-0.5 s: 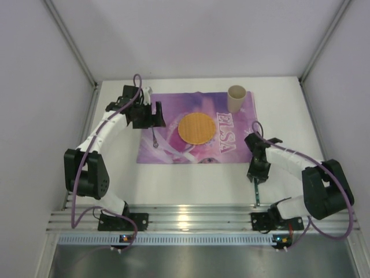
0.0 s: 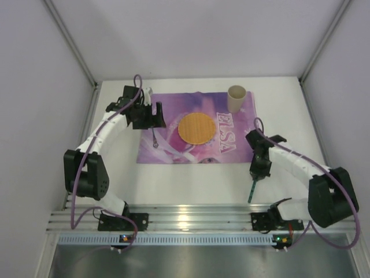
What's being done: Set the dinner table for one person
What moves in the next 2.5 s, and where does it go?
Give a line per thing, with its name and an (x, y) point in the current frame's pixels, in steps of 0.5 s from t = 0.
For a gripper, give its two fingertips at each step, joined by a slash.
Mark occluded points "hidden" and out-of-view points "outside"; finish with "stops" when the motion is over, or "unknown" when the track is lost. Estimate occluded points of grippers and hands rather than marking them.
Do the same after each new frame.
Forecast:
spoon with green handle: (255, 182) (241, 126) (232, 126) (228, 126) stops
robot's left gripper: (148, 128)/(166, 126) (145, 129)/(163, 126) (140, 130)/(158, 127) (139, 131)/(158, 128) (137, 128)/(156, 124) (127, 136)/(147, 131)
robot's right gripper: (256, 178)/(257, 178) (241, 123)/(241, 123) (231, 122)/(231, 122) (223, 124)/(236, 123) (218, 101)/(240, 99) (241, 134)/(262, 136)

